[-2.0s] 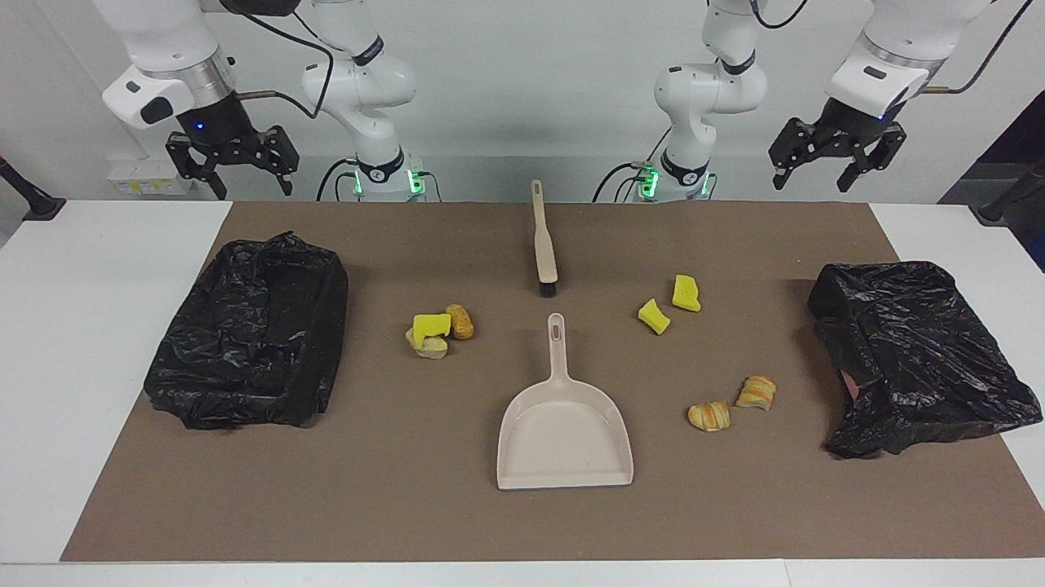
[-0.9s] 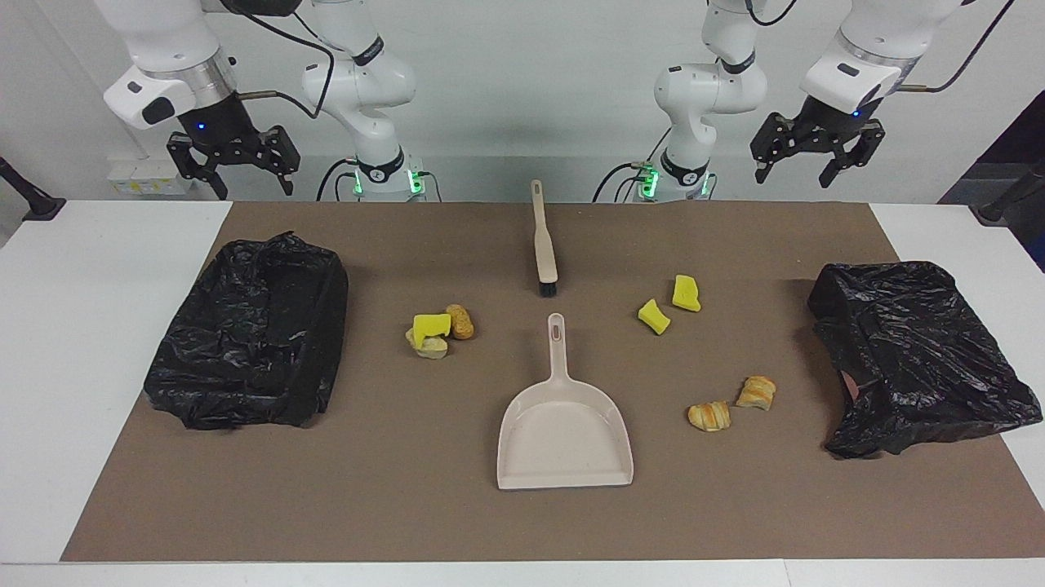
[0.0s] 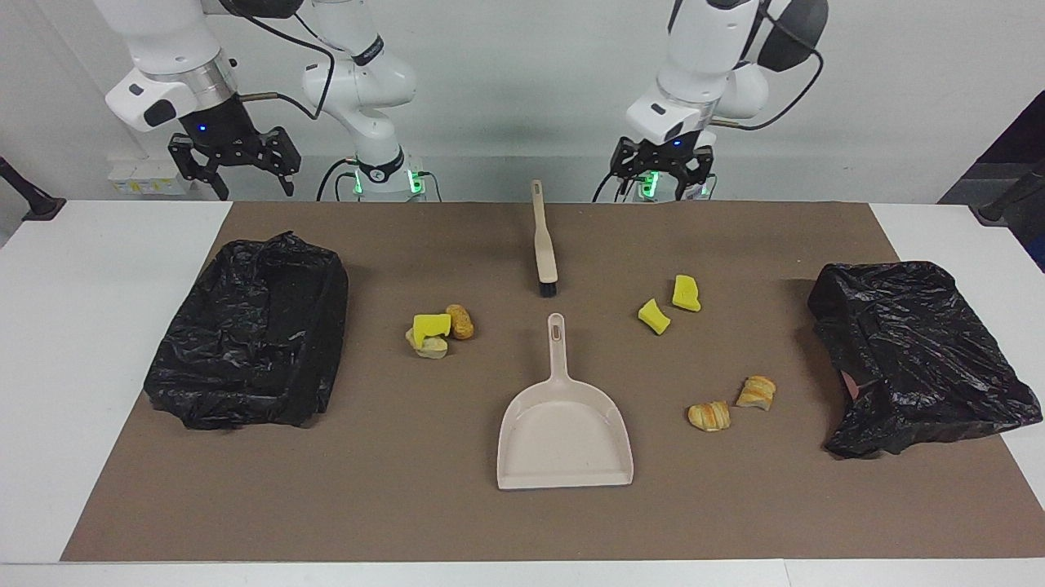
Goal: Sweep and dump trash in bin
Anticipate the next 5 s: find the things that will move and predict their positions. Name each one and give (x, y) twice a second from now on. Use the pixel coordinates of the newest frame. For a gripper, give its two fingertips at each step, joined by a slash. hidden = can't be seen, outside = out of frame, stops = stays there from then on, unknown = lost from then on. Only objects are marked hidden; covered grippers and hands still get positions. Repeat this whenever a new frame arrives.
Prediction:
beige hand brush: (544, 245) (544, 245) (544, 245) (544, 245) (546, 245) (573, 261) (642, 309) (718, 366) (777, 405) (793, 415) (772, 398)
robot's left gripper: (625, 191)/(676, 197) (559, 192)/(603, 196) (529, 200)/(568, 202) (521, 211)/(557, 213) (532, 211)/(546, 211) (553, 213)/(564, 212) (634, 266)/(646, 266) (711, 316)/(724, 318) (798, 352)/(812, 357) (816, 366)/(831, 372) (799, 358)/(812, 366)
robot's right gripper: (227, 196)/(288, 193) (230, 195)/(289, 191) (231, 194)/(291, 190) (232, 195)/(291, 191) (233, 193)/(292, 189) (243, 195)/(301, 190) (360, 249)/(415, 246) (471, 303)/(521, 303) (523, 341)/(571, 340) (533, 350)/(579, 346) (542, 353)/(564, 351)

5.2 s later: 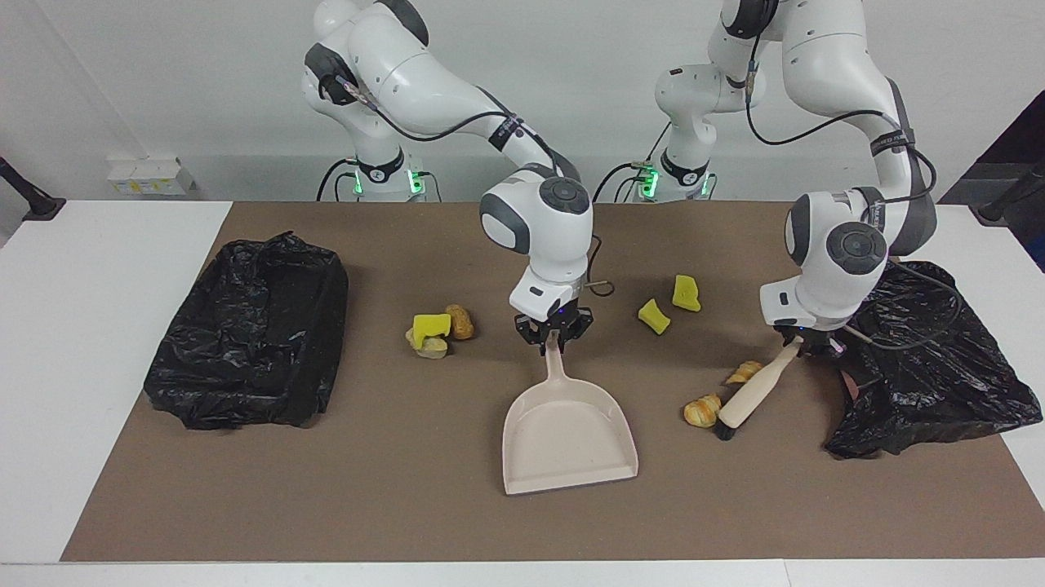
beige hand brush: (759, 388) (708, 345) (719, 318) (746, 298) (725, 278) (673, 282) (648, 300) (653, 312) (699, 369) (686, 360) (656, 330)
beige dustpan: (567, 422) (578, 405) (557, 353) (557, 332) (570, 328) (573, 326) (574, 327) (575, 328) (585, 331) stops
yellow sponge piece: (653, 316) (653, 316) (653, 316) (653, 316) (653, 316) (630, 330) (594, 343) (569, 344) (570, 346) (568, 341) (567, 336)
yellow sponge piece: (686, 292) (686, 292) (686, 290) (686, 290) (686, 290) (659, 305) (616, 320) (582, 324) (587, 327) (587, 323) (586, 318)
striped croissant piece: (702, 411) (663, 390) (658, 390) (658, 390) (658, 390) (658, 390) (658, 390) (658, 390) (658, 390) (642, 370) (620, 343)
striped croissant piece: (745, 375) (698, 328) (688, 321) (691, 323) (691, 323) (666, 337) (628, 353) (598, 358) (597, 363) (593, 359) (588, 354)
robot's left gripper: (789, 345)/(800, 353) (741, 302)/(752, 309) (735, 266)/(747, 272) (741, 248)/(754, 247) (692, 231)/(702, 226) (639, 259)/(647, 254) (594, 256)/(604, 255) (634, 261)/(646, 262) (699, 316)/(712, 319) (706, 333)/(718, 338) (676, 277)/(686, 283)
robot's right gripper: (543, 353)/(558, 351) (522, 340)/(536, 333) (496, 306)/(503, 295) (494, 316)/(497, 303) (511, 313)/(513, 301) (512, 313)/(514, 301) (512, 313)/(514, 301) (513, 313)/(515, 301) (521, 307)/(526, 295) stops

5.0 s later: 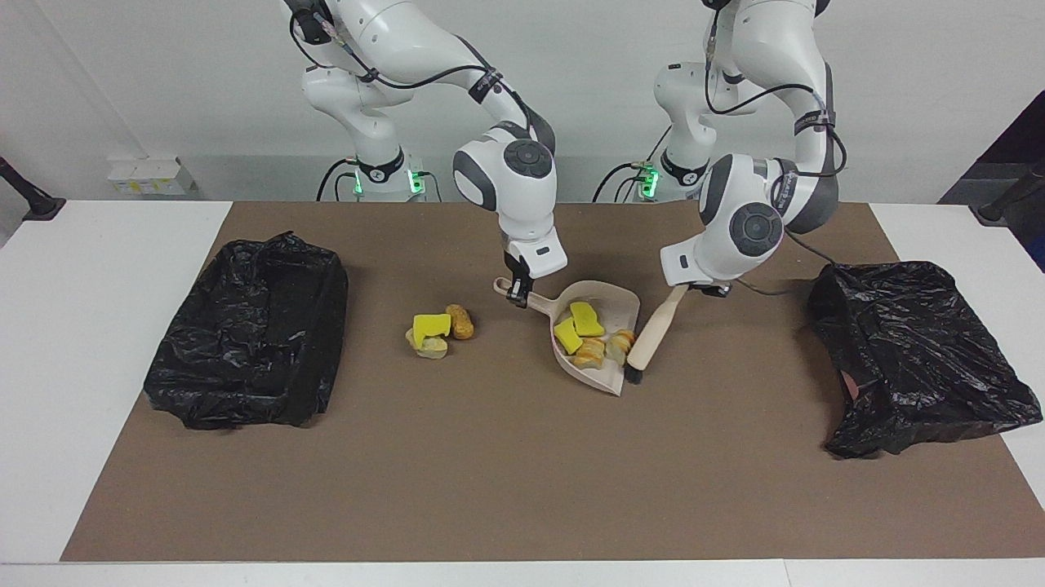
beige hand brush: (656, 331) (644, 298) (674, 294) (647, 273) (585, 247) (561, 236) stops
beige dustpan: (586, 331) (586, 331) (585, 331) (549, 339) (457, 326) (329, 302) (238, 286) (208, 280) (196, 272) (190, 259) (198, 245)
yellow sponge piece: (567, 336) (565, 336) (565, 336) (526, 346) (430, 330) (303, 308) (213, 294) (211, 297) (231, 299) (253, 298) (282, 288)
yellow sponge piece: (586, 318) (580, 313) (580, 313) (544, 320) (455, 304) (330, 282) (241, 268) (225, 268) (226, 267) (239, 267) (272, 271)
striped croissant piece: (621, 344) (608, 328) (614, 334) (579, 343) (492, 328) (368, 302) (283, 290) (291, 305) (299, 309) stops
striped croissant piece: (588, 354) (590, 349) (591, 351) (554, 360) (459, 345) (332, 323) (245, 308) (246, 309) (260, 311) (269, 312) (269, 313)
robot's left gripper: (677, 278)/(688, 285) (663, 250)/(673, 256) (669, 241)/(681, 243) (631, 224)/(643, 222) (562, 207)/(573, 205) (543, 200)/(553, 199) (543, 199)/(553, 198) (543, 200)/(554, 199) (544, 215)/(570, 214) (598, 237)/(643, 239) (685, 232)/(739, 235)
robot's right gripper: (521, 307)/(526, 295) (521, 307)/(525, 295) (520, 308)/(524, 296) (480, 316)/(486, 304) (375, 294)/(383, 281) (238, 271)/(248, 257) (135, 254)/(145, 241) (116, 259)/(121, 244) (117, 268)/(115, 252) (106, 230)/(107, 213) (120, 213)/(123, 196)

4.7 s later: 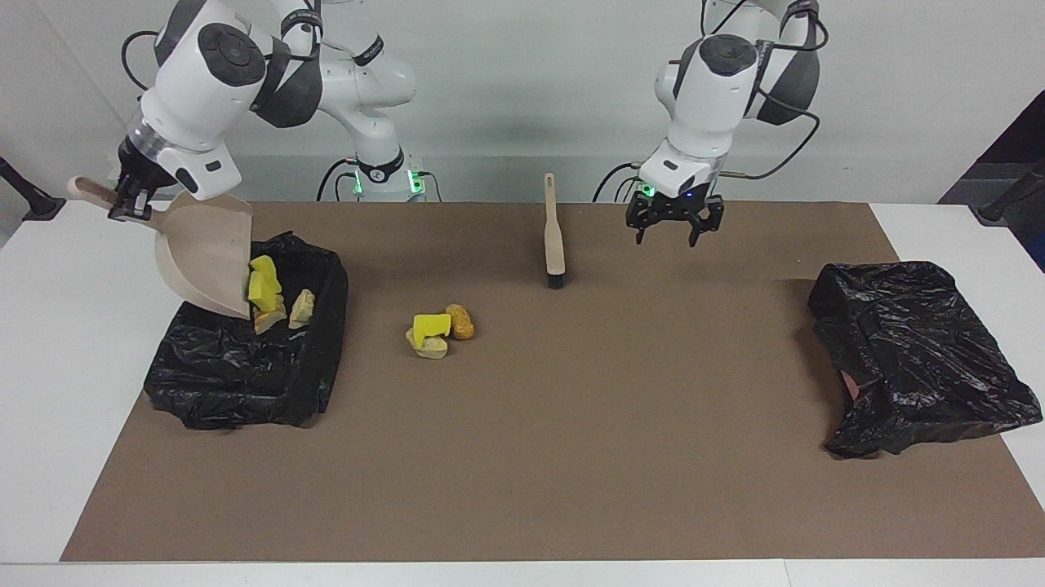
beige dustpan: (194, 248) (201, 243) (274, 259) (369, 286) (464, 315) (523, 359) (563, 392) (570, 398) stops
yellow sponge piece: (263, 293) (294, 284) hidden (294, 282) stops
robot's left gripper: (638, 241)/(687, 243) (719, 225)/(776, 228) (788, 199)/(850, 201) (794, 192)/(856, 194) (799, 182)/(860, 183) (799, 183)/(860, 183) (799, 183)/(860, 184) (799, 183)/(860, 183) (799, 183)/(859, 183) (791, 197)/(853, 199) (682, 261)/(738, 266)
robot's right gripper: (115, 217)/(117, 200) (125, 201)/(130, 185) (195, 199)/(207, 187) (316, 211)/(333, 205) (442, 237)/(459, 236) (536, 291)/(552, 291) (553, 324)/(568, 324) (558, 329)/(578, 329) (549, 287)/(595, 284) (533, 205)/(577, 201) (528, 202)/(568, 196)

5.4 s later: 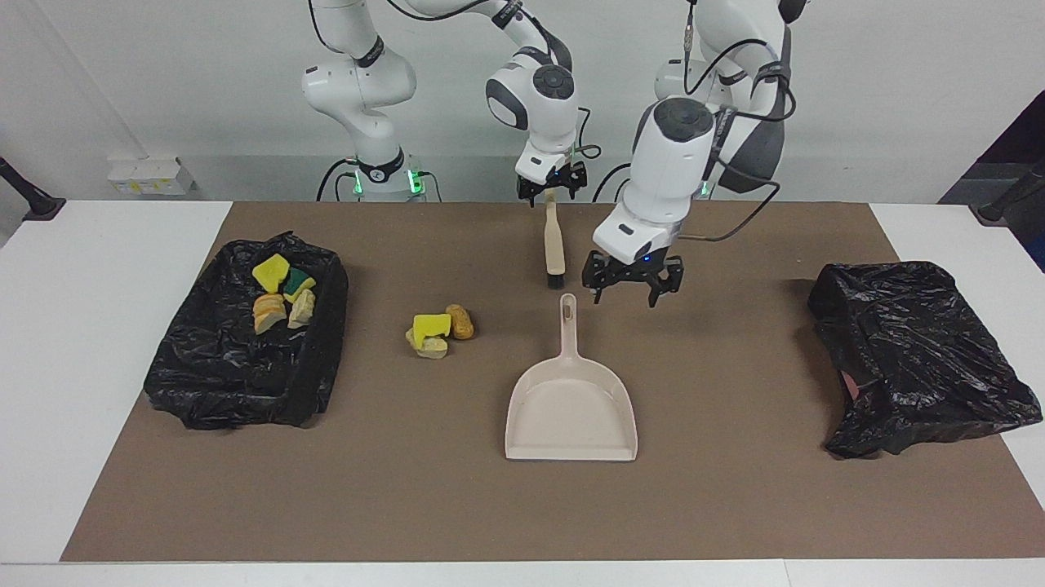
beige hand brush: (554, 236) (554, 236) (554, 236) (552, 230) (529, 229) (461, 250) (397, 289) (385, 315) (452, 313) (502, 299) (469, 270)
beige dustpan: (570, 398) (570, 398) (570, 398) (569, 399) (571, 386) (573, 354) (566, 330) (557, 308) (556, 301) (560, 299) (569, 298)
yellow sponge piece: (431, 328) (431, 328) (431, 328) (431, 328) (431, 328) (431, 328) (431, 328) (431, 328) (496, 324) (554, 319) (571, 319)
brown potato: (459, 321) (459, 321) (459, 321) (459, 321) (459, 321) (459, 321) (459, 321) (459, 321) (490, 305) (508, 288) (512, 284)
pale bread chunk: (426, 342) (426, 342) (426, 342) (426, 342) (426, 342) (426, 342) (426, 342) (427, 342) (483, 339) (529, 328) (528, 324)
robot's left gripper: (601, 300)/(652, 303) (553, 326)/(599, 328) (547, 327)/(590, 329) (562, 333)/(576, 334) (589, 317)/(604, 321) (622, 297)/(633, 307) (626, 289)/(633, 301) (615, 276)/(620, 287) (614, 271)/(618, 282) (617, 272)/(621, 283) (628, 279)/(630, 291)
robot's right gripper: (533, 205)/(570, 198) (531, 209)/(567, 202) (540, 210)/(560, 206) (543, 207)/(554, 205) (515, 194)/(526, 193) (459, 206)/(471, 205) (370, 254)/(383, 254) (370, 274)/(383, 273) (432, 277)/(443, 275) (494, 265)/(505, 262) (452, 223)/(465, 222)

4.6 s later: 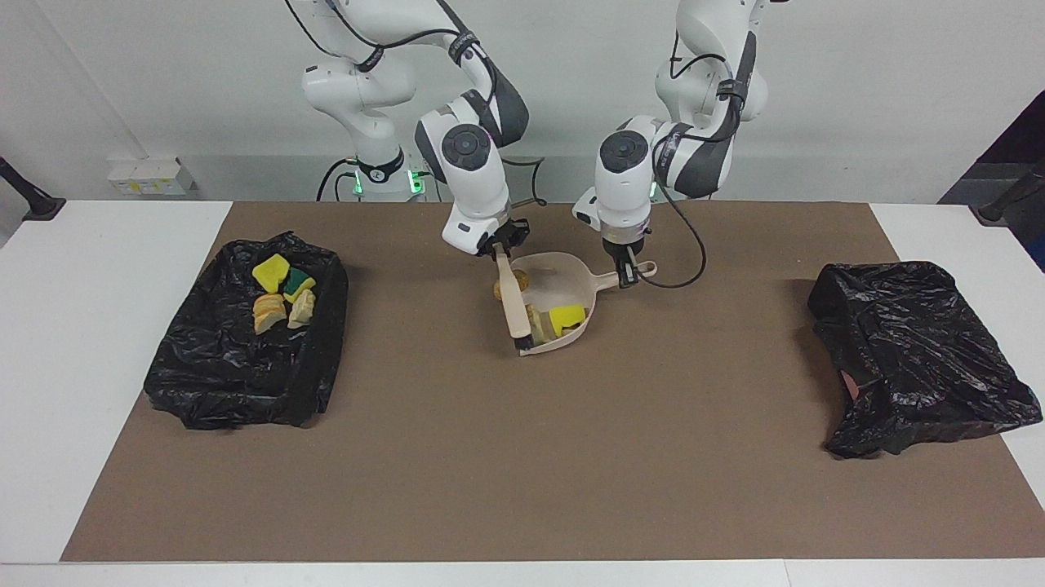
beige hand brush: (511, 295) (455, 261) (460, 291) (516, 289) (542, 282) (535, 282) (522, 260) (529, 244) (540, 249) stops
beige dustpan: (562, 298) (571, 298) (572, 298) (572, 298) (572, 298) (578, 298) (601, 296) (646, 285) (768, 275) (890, 262) (946, 276)
yellow sponge piece: (567, 318) (573, 320) (573, 320) (580, 311) (587, 305) (589, 305) (611, 303) (657, 294) (786, 278) (912, 261) (962, 270)
brown potato: (511, 284) (513, 284) (513, 284) (539, 275) (556, 275) (560, 277) (581, 274) (623, 263) (739, 250) (855, 239) (900, 256)
pale bread chunk: (539, 324) (524, 324) (519, 326) (550, 318) (570, 314) (568, 314) (586, 313) (631, 303) (768, 291) (896, 280) (939, 295)
robot's left gripper: (620, 275)/(623, 287) (630, 280)/(632, 292) (631, 281)/(634, 292) (631, 281)/(634, 292) (632, 281)/(634, 293) (639, 284)/(641, 296) (652, 288)/(654, 300) (714, 277)/(716, 290) (846, 251)/(854, 265) (973, 226)/(986, 238) outside
robot's right gripper: (494, 259)/(506, 255) (439, 216)/(452, 215) (441, 250)/(453, 248) (497, 255)/(508, 252) (527, 244)/(538, 240) (513, 247)/(524, 243) (495, 228)/(507, 226) (520, 204)/(532, 203) (531, 214)/(542, 213) (534, 217)/(545, 217) (524, 224)/(556, 222)

